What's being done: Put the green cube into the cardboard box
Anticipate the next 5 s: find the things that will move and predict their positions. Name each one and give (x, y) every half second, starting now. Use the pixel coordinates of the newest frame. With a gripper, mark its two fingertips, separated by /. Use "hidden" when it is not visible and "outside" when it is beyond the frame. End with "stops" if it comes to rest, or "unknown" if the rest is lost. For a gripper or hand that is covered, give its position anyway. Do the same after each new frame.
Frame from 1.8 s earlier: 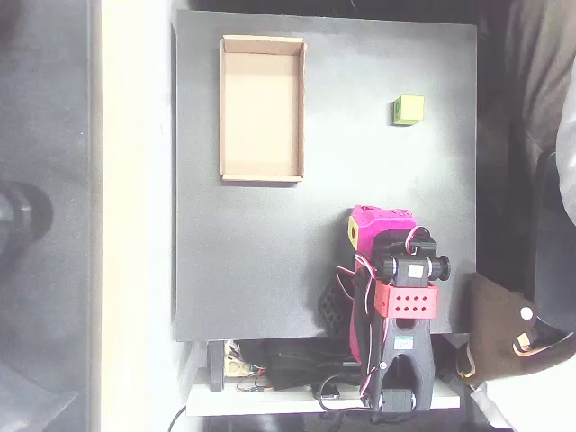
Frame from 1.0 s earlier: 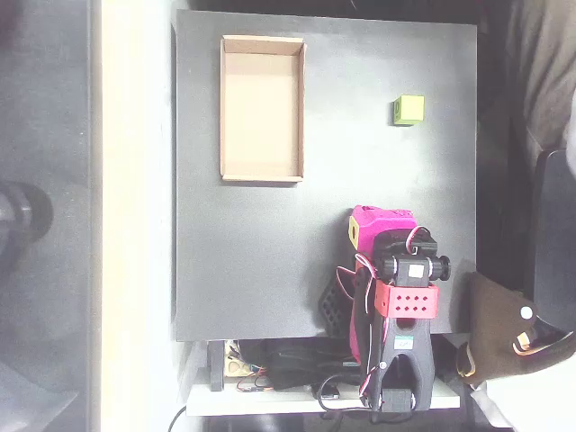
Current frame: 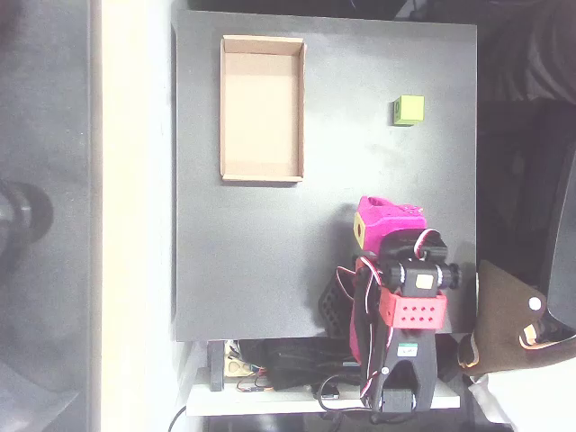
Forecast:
gripper: (368, 199)/(368, 199) (392, 161)/(392, 161) (420, 100)/(420, 100) (461, 75)/(461, 75) (454, 74)/(463, 77) (435, 88)/(465, 98) (407, 88)/(456, 99) (395, 107)/(440, 117) (379, 105)/(424, 112) (385, 109)/(428, 117) (386, 109)/(409, 114)

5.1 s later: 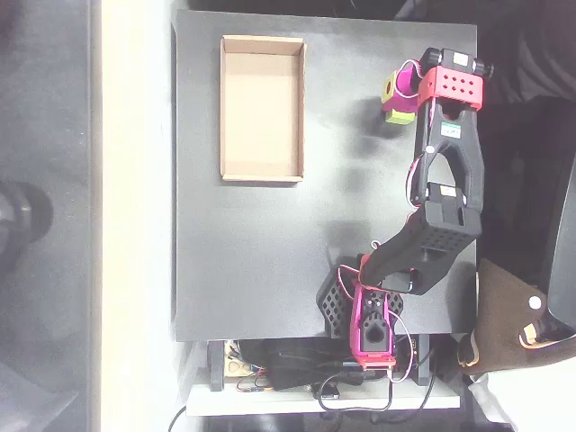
green cube: (401, 109) (401, 109) hidden (461, 45) (391, 48) (320, 51) hidden hidden hidden hidden hidden
gripper: (388, 110)/(404, 113) (390, 109)/(405, 113) (419, 67)/(437, 71) (457, 38)/(480, 43) (397, 31)/(422, 31) (301, 55)/(322, 49) (257, 81)/(274, 73) (258, 99)/(273, 91) (259, 104)/(274, 96) (257, 106)/(279, 95) (255, 104)/(279, 91)

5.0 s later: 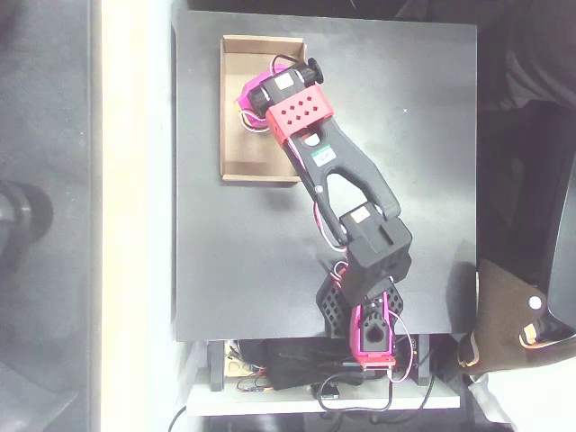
gripper: (255, 104)/(279, 91) (250, 60)/(280, 45) (314, 24)/(355, 11) (462, 10)/(504, 17) (457, 88)/(493, 97) (395, 122)/(430, 123) (385, 146)/(412, 146) (382, 154)/(382, 154) (370, 170)/(370, 170) (361, 184)/(361, 184) (358, 191)/(358, 191)

